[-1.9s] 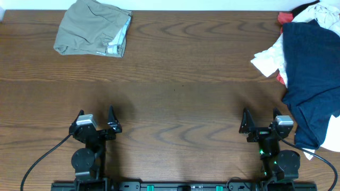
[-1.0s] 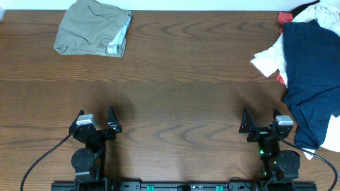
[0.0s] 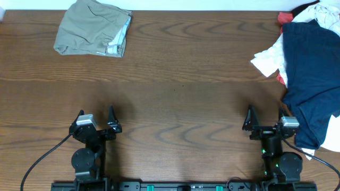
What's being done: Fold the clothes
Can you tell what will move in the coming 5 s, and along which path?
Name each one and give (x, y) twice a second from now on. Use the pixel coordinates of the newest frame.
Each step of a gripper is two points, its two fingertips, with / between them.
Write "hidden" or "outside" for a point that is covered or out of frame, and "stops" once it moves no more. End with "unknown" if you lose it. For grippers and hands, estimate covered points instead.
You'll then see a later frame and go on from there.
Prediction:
navy blue shorts: (314, 81) (314, 81) (314, 81) (314, 81) (314, 81) (314, 81) (314, 81) (314, 81) (303, 68) (292, 56) (225, 82)
left gripper: (81, 110)/(111, 106) (82, 105)/(111, 103) (83, 92)/(108, 96) (87, 72)/(107, 87) (95, 61)/(112, 81) (97, 59)/(113, 81) (97, 59)/(113, 81) (97, 59)/(113, 81) (95, 57)/(112, 77) (93, 54)/(111, 72) (75, 57)/(95, 73)
right gripper: (250, 105)/(280, 105) (254, 103)/(284, 103) (258, 92)/(289, 93) (256, 72)/(286, 66) (244, 56)/(267, 33) (291, 65)/(313, 45) outside (338, 93)/(339, 97) (295, 70)/(297, 70) (252, 47)/(255, 42) (212, 64)/(220, 45)

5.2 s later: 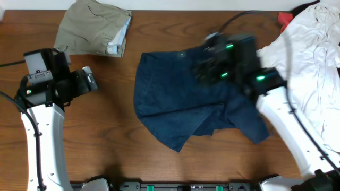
navy blue shorts: (198, 92) (198, 92) (198, 92) (198, 92) (187, 93) (159, 97) (148, 96) (161, 88) (174, 80) (183, 75) (185, 74)
left gripper: (67, 58)/(88, 73) (125, 38)/(137, 62) (147, 40)/(152, 65) (148, 46)/(150, 69) (135, 60)/(135, 75) (102, 83)/(102, 89) (81, 92)/(82, 98) (78, 78)/(81, 88) (74, 64)/(81, 78) (74, 56)/(83, 71) (80, 55)/(88, 69)
right gripper: (195, 72)/(206, 47) (235, 64)/(253, 38) (237, 65)/(255, 40) (237, 65)/(255, 40) (235, 66)/(253, 40) (225, 68)/(241, 44) (215, 65)/(226, 44) (220, 52)/(228, 37) (225, 39)/(230, 30) (226, 37)/(229, 32) (221, 52)/(224, 48)

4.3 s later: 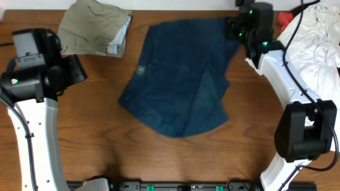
navy blue shorts: (182, 75) (184, 75) (187, 74) (191, 75) (198, 86) (201, 91) (201, 91) (201, 91) (187, 92) (172, 92) (167, 95)
left gripper: (72, 56)/(81, 72) (78, 55)/(86, 70) (83, 55)/(91, 68) (88, 54)/(95, 67) (88, 54)/(95, 67) (89, 52)/(97, 66) (163, 38)/(161, 68) (186, 50)/(177, 76) (165, 61)/(159, 78) (143, 71)/(140, 79) (134, 76)/(133, 81)
right gripper: (228, 31)/(231, 25) (223, 46)/(226, 42) (218, 61)/(221, 58) (218, 79)/(222, 78) (238, 111)/(243, 111) (256, 105)/(283, 115) (268, 77)/(294, 58) (267, 77)/(292, 58) (258, 76)/(281, 57) (249, 74)/(270, 55) (222, 85)/(232, 63)

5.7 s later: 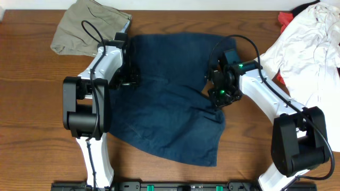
right gripper: (214, 104)/(209, 80) (209, 106)/(210, 99) (221, 106)/(224, 104) (236, 102)/(240, 97) (229, 83)/(241, 60) (216, 74)/(222, 51) (214, 72)/(219, 49) (211, 71)/(217, 50) (211, 73)/(213, 63) (211, 73)/(212, 68) (223, 72)/(225, 67)

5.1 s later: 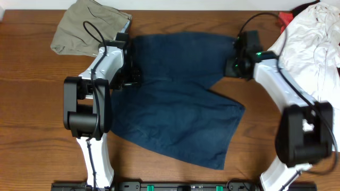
left gripper: (136, 76)/(135, 81) (137, 76)/(135, 81) (133, 53)/(134, 69) (131, 38)/(134, 60) (130, 30)/(135, 53) (127, 27)/(134, 51) (110, 34)/(120, 55) (81, 48)/(96, 66) (75, 63)/(94, 80) (80, 70)/(98, 87) (82, 70)/(99, 86)
right gripper: (227, 71)/(229, 66) (239, 72)/(245, 48) (223, 65)/(232, 42) (215, 66)/(223, 43) (210, 72)/(218, 50) (208, 76)/(215, 55) (216, 74)/(225, 53) (231, 64)/(248, 40) (234, 94)/(250, 72) (235, 112)/(243, 100) (239, 110)/(242, 105)

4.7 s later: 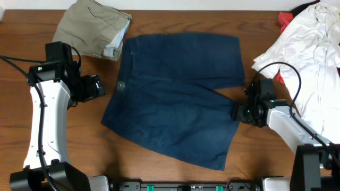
navy blue shorts: (176, 98) (178, 95) (193, 88) (193, 88) (193, 88) (193, 88) (191, 89) (190, 90) (189, 91) (188, 91) (184, 80)
left gripper: (82, 71)/(99, 87) (82, 70)/(99, 86) (82, 69)/(99, 84) (95, 79)/(112, 95) (135, 99)/(146, 115) (133, 130)/(139, 133) (134, 130)/(139, 133) (136, 130)/(140, 133) (136, 130)/(139, 133) (135, 129)/(139, 133) (131, 118)/(135, 121)
right gripper: (235, 114)/(240, 107) (241, 108)/(243, 103) (259, 85)/(261, 80) (255, 88)/(277, 71) (251, 103)/(275, 85) (249, 105)/(270, 89) (244, 123)/(259, 107) (239, 141)/(249, 126) (238, 145)/(244, 135) (239, 141)/(242, 137) (249, 97)/(252, 93)

